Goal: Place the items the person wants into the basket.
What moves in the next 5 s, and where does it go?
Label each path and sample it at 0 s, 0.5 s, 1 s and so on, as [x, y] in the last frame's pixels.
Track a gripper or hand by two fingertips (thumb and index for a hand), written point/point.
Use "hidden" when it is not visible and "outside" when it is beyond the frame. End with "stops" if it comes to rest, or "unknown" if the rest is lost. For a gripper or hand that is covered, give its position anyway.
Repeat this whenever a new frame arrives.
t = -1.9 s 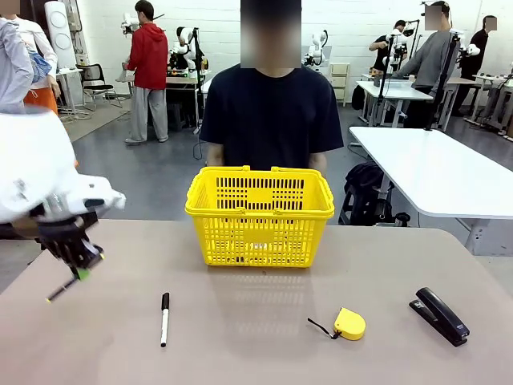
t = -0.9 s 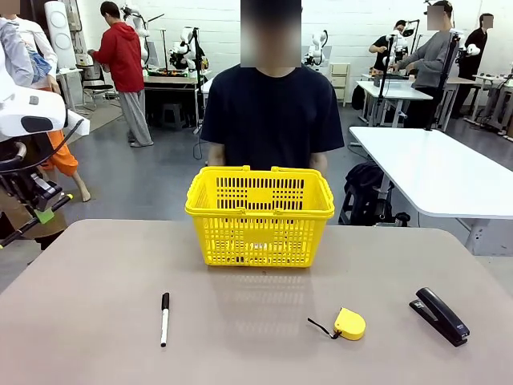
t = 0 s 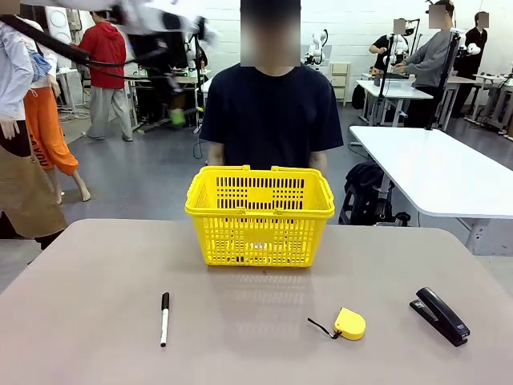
black pen with yellow tips: [173, 117] [201, 140] [229, 163] [246, 176] [244, 194] [244, 207] [246, 239] [246, 246] stops
robot's left gripper: [171, 120]/[169, 117] [238, 152]/[237, 150] [248, 174]/[247, 172] [250, 178]/[249, 176] [248, 195]/[248, 193] [250, 210]/[247, 200] [250, 210]/[246, 194] [250, 209]/[246, 194] [238, 168]/[232, 152] [162, 156]/[150, 136] [118, 222]/[107, 198]

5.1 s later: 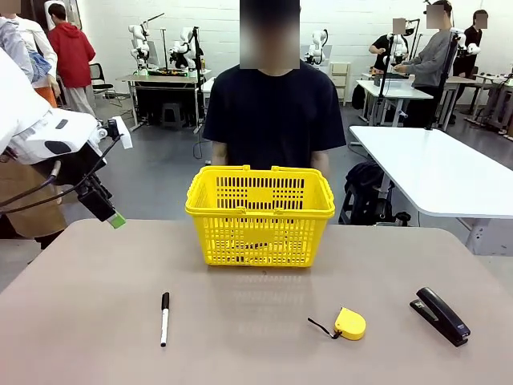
person's hand: outside outside outside outside outside outside [333, 198]/[340, 202] [380, 147]/[393, 148] [378, 241]/[400, 261] [381, 238]/[405, 258] [380, 235]/[404, 255]
robot's left gripper: [118, 223]/[107, 199] [119, 221]/[108, 197] [84, 215]/[84, 191] outside outside stops

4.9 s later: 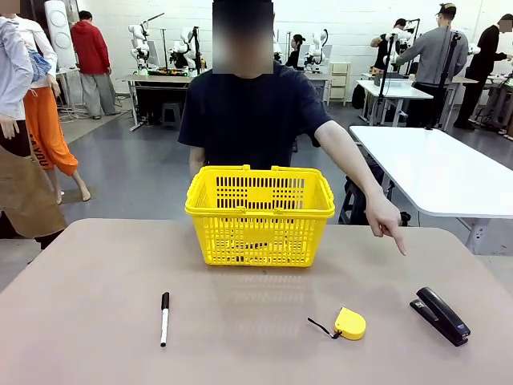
black stapler: [440, 317] [440, 317] [440, 317] [440, 317] [440, 317] [440, 317] [440, 317] [443, 316] [449, 296] [444, 207] [372, 150]
person's hand: [381, 236]/[405, 255] [377, 234]/[399, 252] [374, 231]/[395, 250] [375, 228]/[396, 248] [378, 230]/[399, 250] [380, 233]/[400, 254] [379, 235]/[399, 256] [355, 221]/[368, 232] [337, 210]/[345, 214] outside outside
robot's right gripper: outside outside/[490, 227] [498, 248]/[460, 254] [470, 275]/[437, 283] [459, 295]/[430, 304] [454, 299]/[426, 308] [445, 306]/[427, 312] [442, 308]/[432, 312] [442, 305]/[435, 308] [453, 200]/[442, 203] [355, 129]/[347, 132]

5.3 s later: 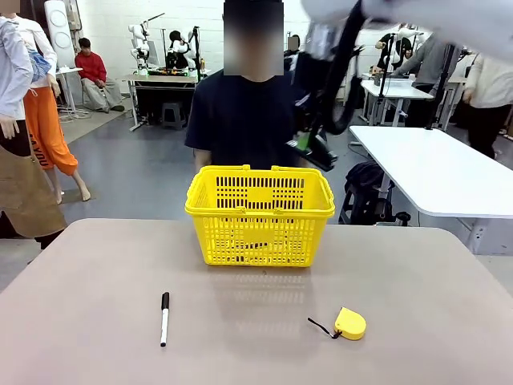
black stapler: [312, 152] [298, 170] [284, 189] [273, 196] [268, 198] [265, 225] [264, 242] stops
robot's right gripper: [308, 146]/[300, 149] [291, 180]/[284, 182] [283, 196]/[277, 199] [271, 190]/[266, 193] [264, 193]/[259, 197] [268, 188]/[257, 198] [268, 187]/[256, 197] [294, 130]/[279, 140] [434, 77]/[415, 81] outside outside

